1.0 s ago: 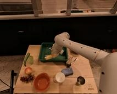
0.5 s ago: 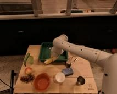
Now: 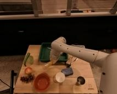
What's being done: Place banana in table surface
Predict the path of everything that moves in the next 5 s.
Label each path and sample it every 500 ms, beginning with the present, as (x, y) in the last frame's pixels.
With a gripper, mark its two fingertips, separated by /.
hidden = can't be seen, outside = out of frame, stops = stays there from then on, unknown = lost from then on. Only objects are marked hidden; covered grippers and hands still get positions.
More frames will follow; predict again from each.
yellow banana: (49, 64) (50, 66) (50, 68) (51, 68) (51, 68) (52, 68) stops
robot's right gripper: (51, 61)/(50, 61) (51, 64)/(51, 63) (52, 65)/(51, 65) (53, 66)/(51, 64) (56, 69)/(50, 61) (57, 69)/(50, 61) (57, 69)/(50, 61) (58, 69)/(50, 60) (58, 68)/(50, 59) stops

